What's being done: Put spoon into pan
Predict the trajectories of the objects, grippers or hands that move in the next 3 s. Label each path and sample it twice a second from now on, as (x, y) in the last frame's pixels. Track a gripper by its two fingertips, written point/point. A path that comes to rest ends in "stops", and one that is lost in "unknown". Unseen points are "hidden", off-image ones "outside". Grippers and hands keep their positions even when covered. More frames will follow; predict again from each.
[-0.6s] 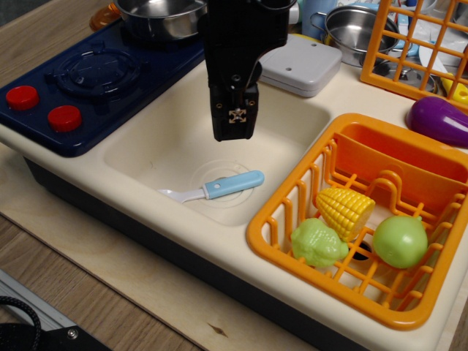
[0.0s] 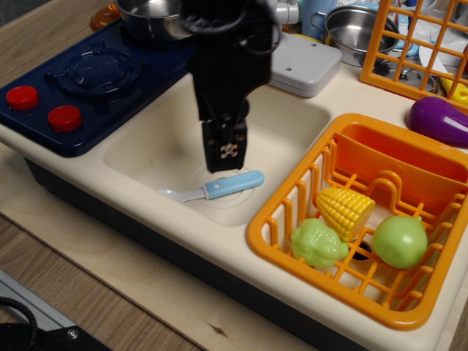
white spoon with blue handle: (212, 189) (212, 189) (213, 189) (209, 187) (174, 138) (142, 47) (150, 0)
black robot gripper: (225, 170)/(222, 152) (214, 203)/(204, 173) (222, 215)/(205, 182) (217, 202)/(211, 186) (187, 153)/(185, 138) (156, 79)/(156, 64) outside

